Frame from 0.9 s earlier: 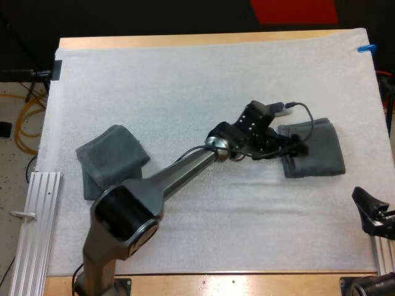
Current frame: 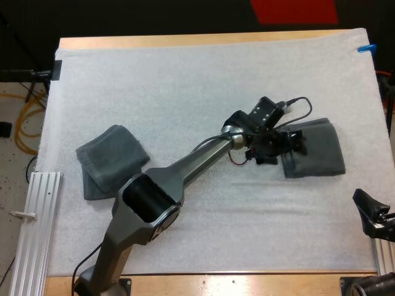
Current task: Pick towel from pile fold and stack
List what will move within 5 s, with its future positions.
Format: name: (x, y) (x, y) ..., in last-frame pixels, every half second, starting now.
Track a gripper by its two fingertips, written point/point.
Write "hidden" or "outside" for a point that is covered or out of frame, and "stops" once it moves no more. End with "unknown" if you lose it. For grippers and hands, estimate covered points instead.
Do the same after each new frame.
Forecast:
folded dark gray towel: (312, 149) (286, 138) (261, 127) (236, 115) (191, 126) (146, 136) (125, 144) (120, 152) (114, 159) (113, 164) (114, 166)
robot's left gripper: (290, 163)/(317, 148) (304, 165)/(330, 151) (315, 156)/(316, 156) (241, 115)/(242, 115) (163, 101)/(164, 101) (133, 133)/(134, 132) (109, 141)/(110, 141) (91, 161)/(95, 159) (63, 149)/(89, 143) (91, 157)/(115, 153) (92, 152)/(116, 147)
robot's right gripper: (354, 199)/outside (354, 199)/outside (354, 199)/outside (355, 192)/outside (355, 189)/outside (355, 189)/outside (356, 186)/outside (355, 185)/outside (322, 193)/(360, 170) (308, 188)/(340, 165) (308, 185)/(340, 161)

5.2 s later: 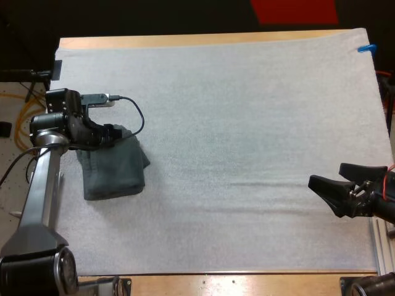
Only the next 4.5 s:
robot's left gripper: (91, 133)/(115, 127) (102, 144)/(124, 138) (74, 120)/(102, 115) (79, 130)/(111, 132) (63, 142)/(99, 145) (38, 201)/(78, 203) (49, 261)/(86, 263) (59, 251)/(94, 252) (79, 216)/(110, 217) (79, 213)/(110, 214)
robot's right gripper: (308, 185)/(340, 161) (308, 185)/(340, 161) (308, 184)/(340, 160) (303, 140)/(341, 118) (369, 131)/outside outside (378, 231)/outside (374, 228)/outside (358, 213)/outside (354, 213)/outside

